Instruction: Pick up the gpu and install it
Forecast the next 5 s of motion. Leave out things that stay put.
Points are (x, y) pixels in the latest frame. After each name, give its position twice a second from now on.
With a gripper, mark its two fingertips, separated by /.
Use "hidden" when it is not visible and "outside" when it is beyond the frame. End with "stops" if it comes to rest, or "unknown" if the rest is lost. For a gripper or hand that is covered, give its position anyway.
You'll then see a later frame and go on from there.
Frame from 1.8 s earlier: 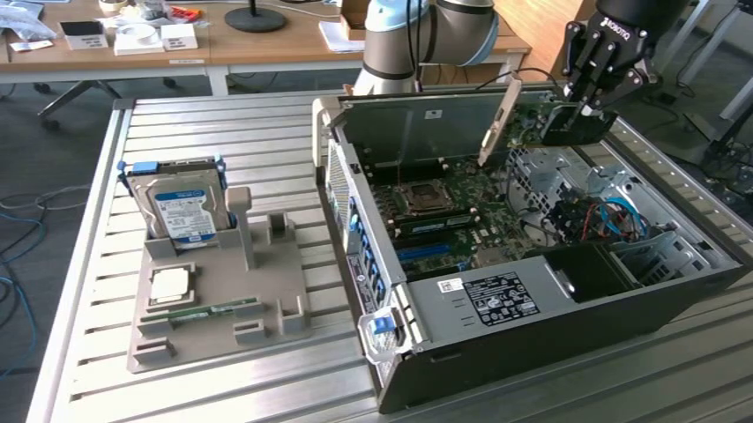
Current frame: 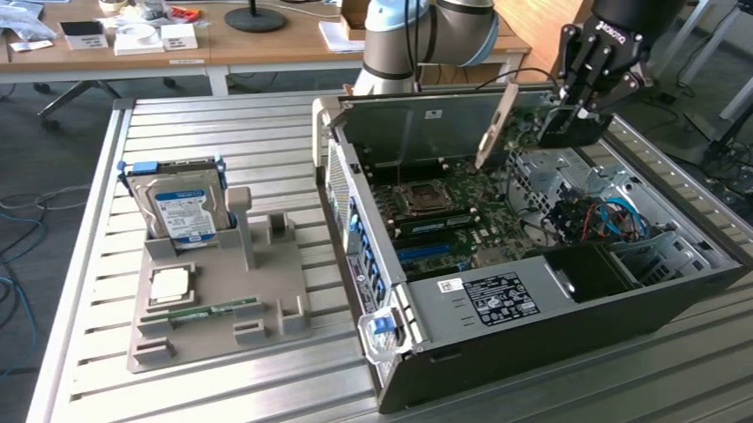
graphics card with metal bracket: (547, 125) (545, 126) (543, 127) (541, 128) (540, 129) (539, 132) (538, 132) (533, 136) (526, 141) (520, 145) (515, 148)
gripper: (567, 114)/(574, 122) (562, 116)/(569, 125) (560, 117)/(568, 126) (560, 117)/(568, 126) (560, 118)/(568, 127) (558, 121)/(566, 130) (558, 121)/(566, 130) (554, 123)/(562, 132) (546, 129)/(553, 138) (542, 132)/(549, 141) (537, 134)/(544, 143)

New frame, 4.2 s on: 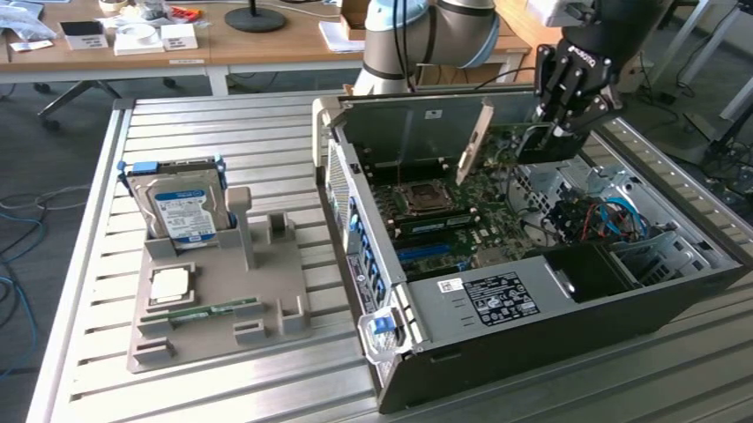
graphics card with metal bracket: (524, 143) (518, 146) (513, 149) (508, 151) (502, 154) (499, 155) (498, 156) (497, 156) stops
gripper: (543, 131)/(550, 140) (541, 133)/(548, 142) (535, 135)/(542, 144) (528, 139)/(535, 149) (522, 143)/(528, 153) (520, 145)/(526, 154) (519, 145)/(526, 154) (519, 145)/(525, 155) (518, 145)/(524, 154) stops

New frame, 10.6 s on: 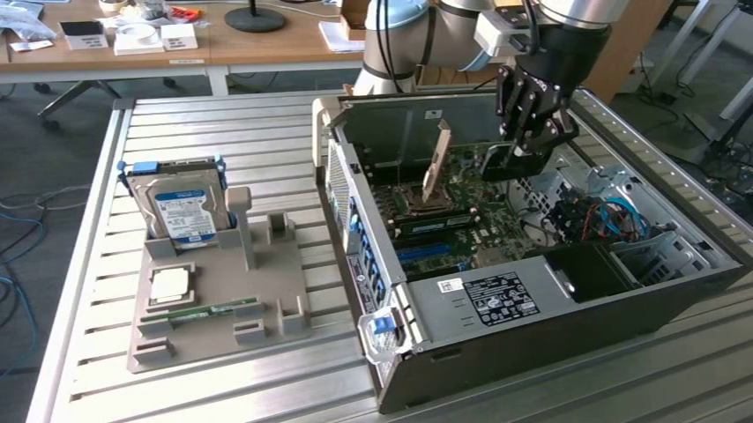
graphics card with metal bracket: (486, 161) (485, 162) (484, 163) (484, 165) (482, 169) (479, 174) (475, 180) (474, 180) stops
gripper: (507, 150)/(513, 159) (507, 150)/(513, 160) (506, 152)/(512, 162) (505, 154)/(511, 164) (504, 158)/(509, 168) (499, 164)/(505, 173) (496, 169)/(502, 179) (496, 169)/(501, 179) stops

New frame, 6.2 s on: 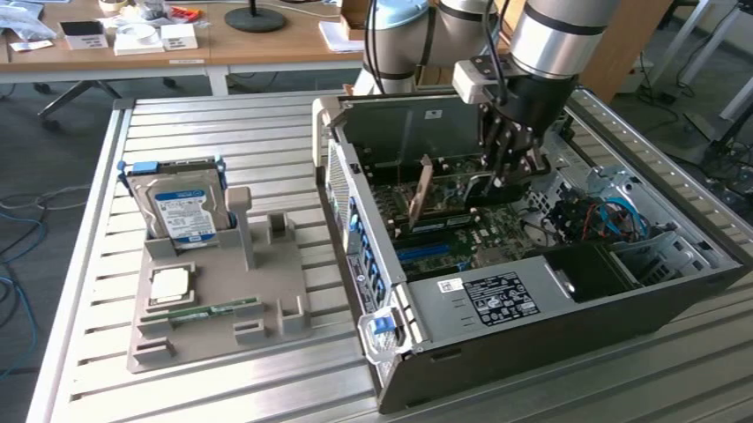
graphics card with metal bracket: (468, 189) (466, 193) (464, 197) (462, 201) (460, 203) (459, 206) (458, 208) (454, 211) (452, 214) (450, 215) (446, 217)
gripper: (489, 179)/(494, 188) (488, 183)/(493, 192) (486, 186)/(491, 195) (483, 190)/(488, 199) (481, 194)/(486, 203) (481, 195)/(486, 205) (479, 198)/(484, 208) (475, 201)/(480, 211) (473, 203)/(478, 213) (472, 205)/(477, 215) (467, 207)/(472, 217)

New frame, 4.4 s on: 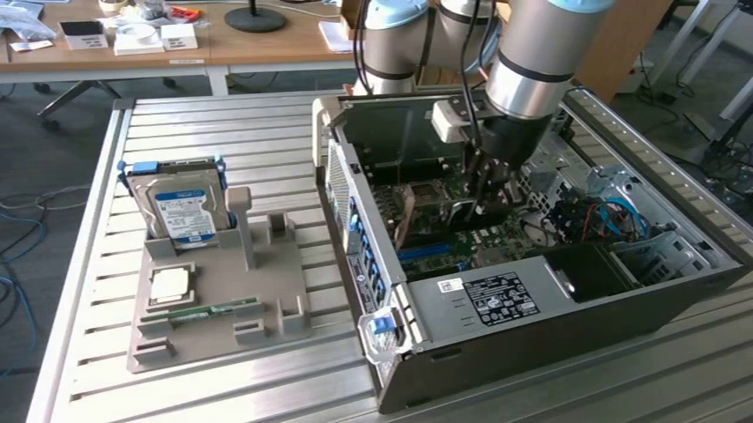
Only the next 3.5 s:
graphics card with metal bracket: (451, 215) (447, 216) (444, 218) (441, 219) (439, 220) (439, 222) (436, 225) (434, 227)
gripper: (472, 205)/(477, 214) (468, 207)/(473, 216) (464, 208)/(469, 217) (461, 209)/(466, 218) (460, 209)/(465, 219) (460, 211)/(465, 220) (457, 214)/(462, 224) (455, 217)/(459, 226)

